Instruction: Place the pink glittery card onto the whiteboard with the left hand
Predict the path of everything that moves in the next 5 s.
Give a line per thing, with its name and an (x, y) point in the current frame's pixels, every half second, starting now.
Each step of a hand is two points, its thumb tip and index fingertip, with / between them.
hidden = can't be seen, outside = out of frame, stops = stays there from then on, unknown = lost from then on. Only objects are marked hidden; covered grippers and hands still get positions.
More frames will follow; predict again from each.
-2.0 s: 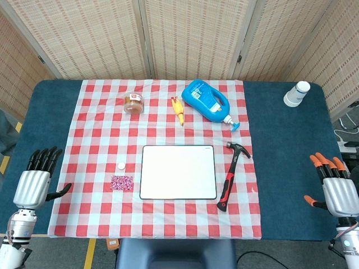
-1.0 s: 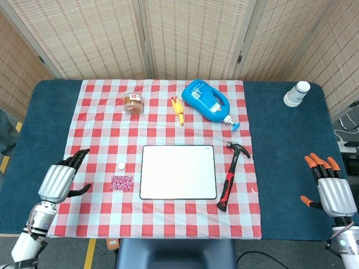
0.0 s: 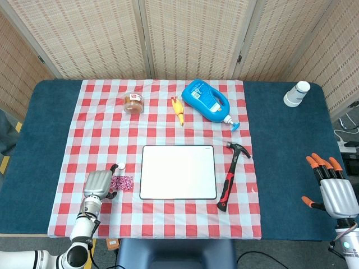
pink glittery card: (122, 183) (122, 183) (122, 183) (122, 183) (122, 183) (122, 183) (122, 183) (122, 182) (135, 177) (160, 171) (175, 171)
left robot hand: (116, 193)/(117, 165) (116, 193)/(117, 171) (122, 192)/(123, 172) (122, 193)/(123, 174) (122, 192)/(124, 174) (122, 191)/(124, 174) (122, 191)/(123, 174) (122, 190)/(123, 173) (133, 185)/(135, 168) (158, 179)/(161, 161) (173, 179)/(177, 161)

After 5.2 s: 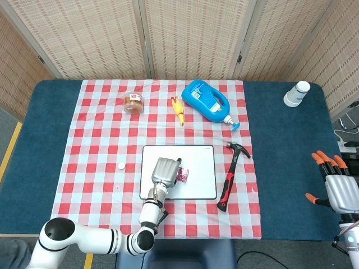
small round white magnet: (121, 166) hidden hidden hidden hidden (121, 166) (121, 166) (124, 164) (146, 166) (169, 173) (177, 175)
left robot hand: (176, 181)/(180, 162) (151, 170)/(154, 150) (133, 167)/(135, 149) (128, 170)/(130, 154) (127, 171)/(127, 157) (124, 171)/(124, 159) (123, 170)/(124, 160) (125, 169)/(125, 159) (146, 171)/(148, 160) (168, 178)/(171, 167) (176, 180)/(180, 169)

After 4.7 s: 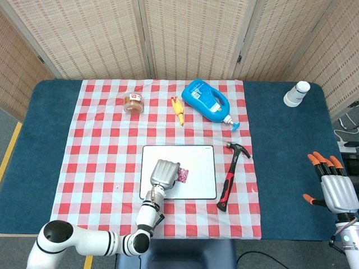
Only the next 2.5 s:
left robot hand: (174, 182)/(178, 171) (178, 178)/(182, 167) (178, 179)/(182, 168) (176, 177)/(180, 161) (160, 166)/(162, 148) (136, 150)/(136, 134)

